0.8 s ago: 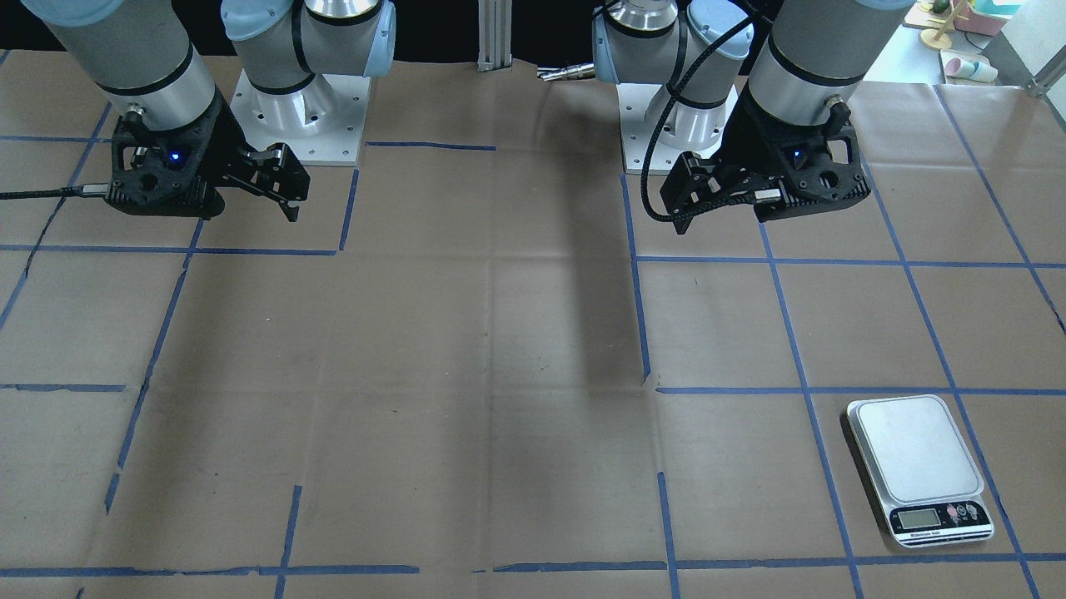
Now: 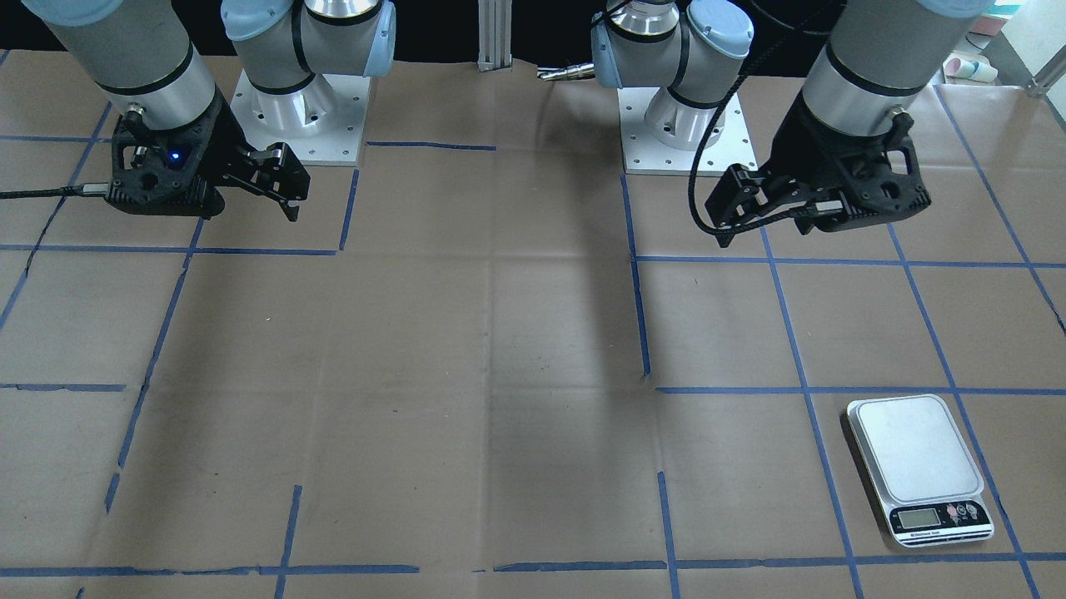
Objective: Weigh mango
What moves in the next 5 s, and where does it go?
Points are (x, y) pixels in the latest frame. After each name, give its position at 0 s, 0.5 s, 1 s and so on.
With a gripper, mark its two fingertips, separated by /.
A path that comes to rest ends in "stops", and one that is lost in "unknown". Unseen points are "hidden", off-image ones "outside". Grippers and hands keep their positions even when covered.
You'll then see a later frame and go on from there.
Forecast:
red-yellow mango: hidden hidden hidden hidden hidden hidden hidden hidden hidden (1044, 444) (1016, 443)
robot's left gripper: (796, 230)/(723, 241) (924, 274)/(856, 287) outside/(1050, 339) outside outside outside outside outside outside outside/(1053, 450) (945, 426)/(909, 438)

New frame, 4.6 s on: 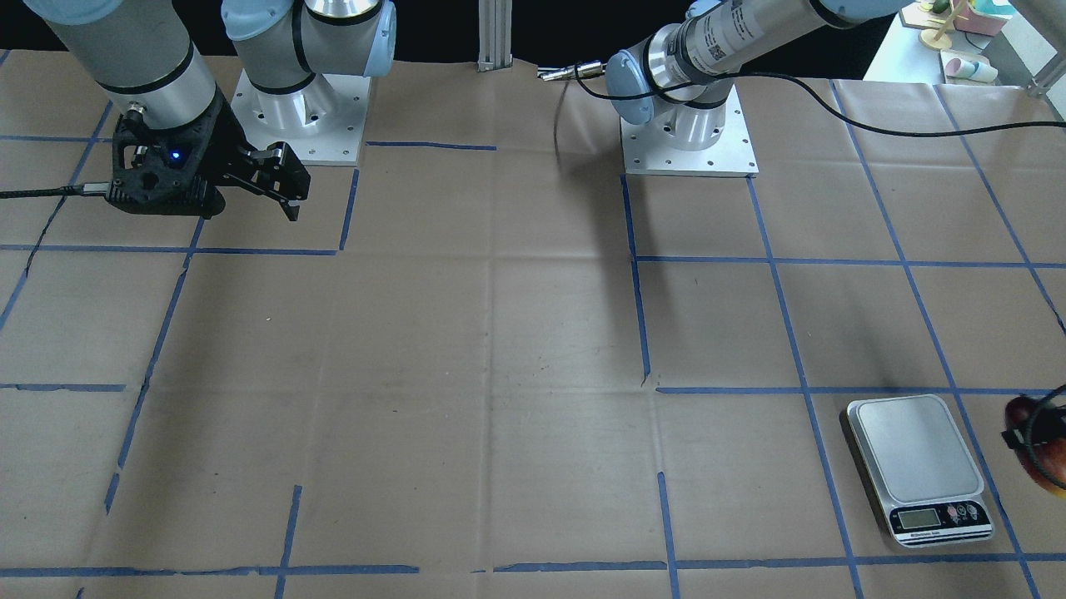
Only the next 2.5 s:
red-yellow mango: (1044, 444) (1006, 443) (967, 442) (936, 441) stops
robot's left gripper: (1047, 433)/(1009, 443) (934, 427)/(898, 439) (939, 423)/(900, 437) (994, 395)/(939, 415) (931, 304)/(869, 325) (789, 251)/(718, 267)

